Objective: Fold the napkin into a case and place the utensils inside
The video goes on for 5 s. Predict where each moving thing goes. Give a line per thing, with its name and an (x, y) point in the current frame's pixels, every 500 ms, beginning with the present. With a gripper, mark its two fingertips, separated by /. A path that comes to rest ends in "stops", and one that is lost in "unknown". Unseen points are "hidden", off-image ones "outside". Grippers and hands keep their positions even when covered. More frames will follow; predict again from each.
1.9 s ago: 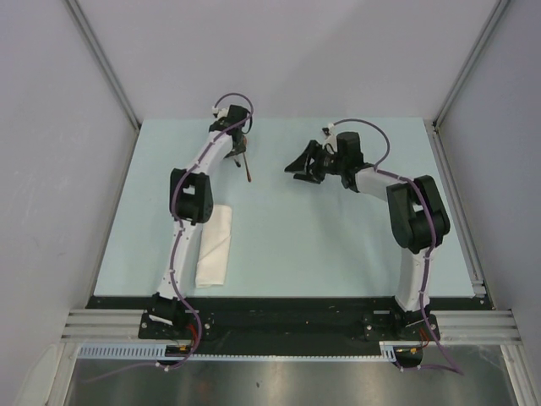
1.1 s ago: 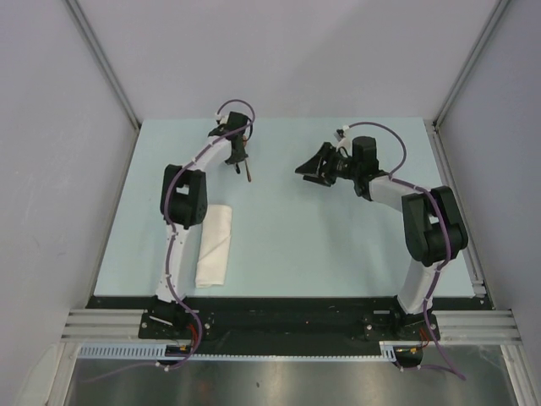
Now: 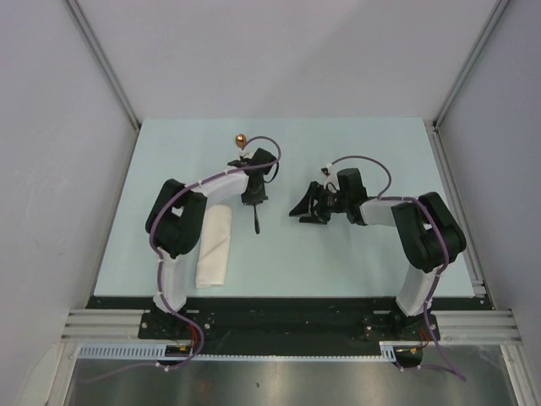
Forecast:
silver fork: (254, 208) (257, 211) (257, 211) (258, 207) (264, 219) (273, 233) (276, 241) (273, 234) (272, 227) (268, 221) (249, 210)
robot's left gripper: (254, 204)/(254, 204) (275, 208)/(275, 208) (252, 204)/(265, 202) (253, 202)/(261, 201) (266, 214)/(266, 214) (279, 224)/(279, 224) (270, 225)/(286, 231) (276, 239)/(276, 239) (280, 236)/(280, 236) (278, 238)/(278, 238) (221, 229)/(228, 226)
robot's right gripper: (290, 214)/(299, 219) (290, 211)/(300, 214) (296, 204)/(307, 211) (305, 203)/(316, 209) (300, 199)/(311, 205) (272, 203)/(281, 211) (283, 212)/(283, 212) (287, 196)/(291, 207) (292, 200)/(296, 200) (275, 198)/(275, 198) (252, 183)/(252, 183)

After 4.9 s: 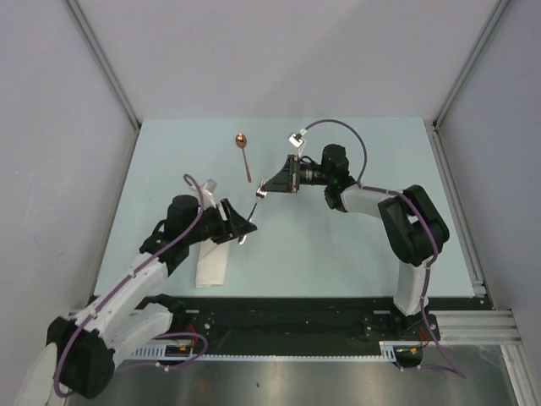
silver fork: (253, 211) (238, 207) (228, 206) (228, 215) (228, 228) (225, 233) (222, 238) (223, 243) stops
robot's left gripper: (245, 231)/(256, 227) (211, 251)/(211, 251) (209, 264)/(209, 264) (209, 265)/(209, 265) (209, 266)/(209, 266) (209, 266)/(209, 266) (209, 265)/(209, 265) (209, 261)/(211, 259) (206, 230)/(221, 221) (206, 198)/(225, 187) (204, 189)/(221, 176)
robot's right gripper: (261, 189)/(261, 189) (238, 183)/(238, 183) (234, 186)/(234, 186) (230, 194)/(230, 194) (232, 210)/(232, 210) (228, 213)/(228, 213) (224, 220)/(224, 220) (225, 226)/(225, 226) (223, 222)/(228, 220) (250, 177)/(269, 181) (257, 162)/(280, 160)

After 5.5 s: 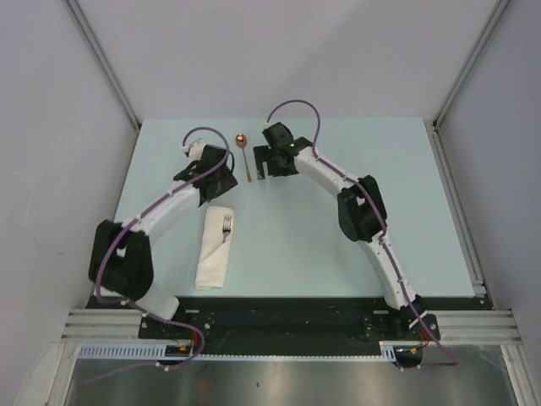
copper spoon: (244, 157) (244, 157) (246, 157) (246, 159) (252, 185) (261, 222) (262, 222) (261, 225) (257, 234) (248, 214) (238, 194)
robot's left gripper: (215, 191)/(230, 182) (239, 165)/(249, 162) (244, 173)/(252, 171) (249, 173)/(249, 173) (248, 204)/(248, 204) (252, 235)/(263, 235) (262, 213)/(267, 214) (264, 217)/(264, 217) (260, 229)/(260, 229) (259, 228)/(260, 228) (230, 228)/(233, 227)
robot's right gripper: (263, 177)/(285, 174) (320, 169)/(346, 171) (330, 183)/(355, 186) (330, 182)/(355, 185) (318, 187)/(343, 189) (308, 199)/(333, 200) (310, 206)/(335, 208) (298, 198)/(318, 202) (272, 202)/(282, 205) (264, 210)/(264, 210) (248, 170)/(248, 170)

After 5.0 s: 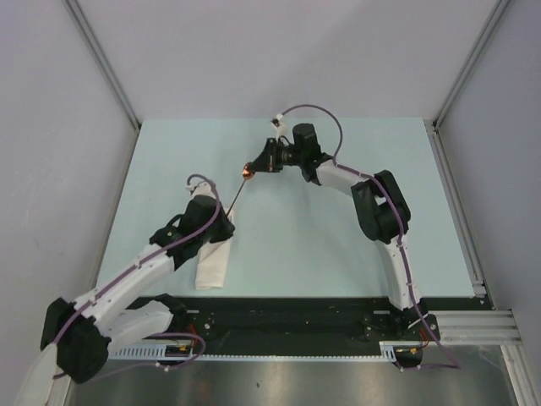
copper spoon: (238, 193) (217, 195) (219, 207) (216, 224) (214, 234) (211, 244) (210, 246) (210, 241) (210, 244) (210, 247) (211, 250)
robot's left gripper: (230, 228)/(233, 227) (215, 253)/(215, 253) (201, 262)/(201, 262) (202, 264)/(202, 264) (202, 264)/(202, 264) (201, 262)/(201, 262) (201, 258)/(201, 258) (199, 254)/(199, 254) (199, 253)/(199, 253) (198, 249)/(198, 249) (202, 247)/(202, 247)
robot's right gripper: (247, 170)/(247, 170) (221, 176)/(221, 176) (223, 182)/(223, 182) (219, 199)/(219, 199) (215, 209)/(215, 209) (214, 221)/(214, 221) (212, 224)/(213, 224) (204, 215)/(211, 211) (206, 220)/(211, 216) (206, 225)/(211, 221) (206, 226)/(212, 223)

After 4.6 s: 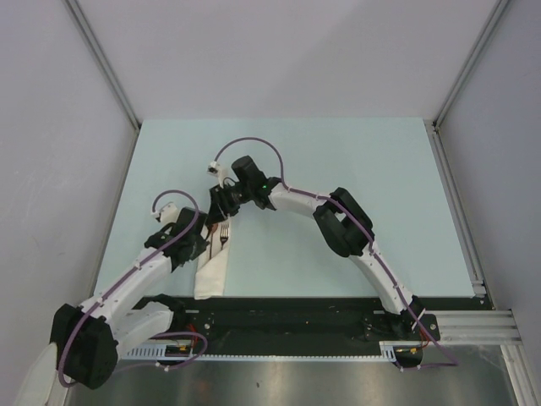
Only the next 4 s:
robot's left gripper: (199, 247)/(199, 247) (202, 248)/(202, 248) (201, 248)/(201, 248) (201, 247)/(201, 247) (200, 246)/(200, 246) (200, 245)/(200, 245) (197, 244)/(197, 244) (198, 232)/(201, 231) (257, 224)/(265, 225)
robot's right gripper: (206, 225)/(211, 221) (207, 228)/(212, 225) (205, 227)/(211, 223) (207, 230)/(215, 224) (205, 225)/(213, 218) (205, 229)/(212, 222) (202, 230)/(211, 219) (214, 215)/(227, 206) (290, 212)/(316, 206)

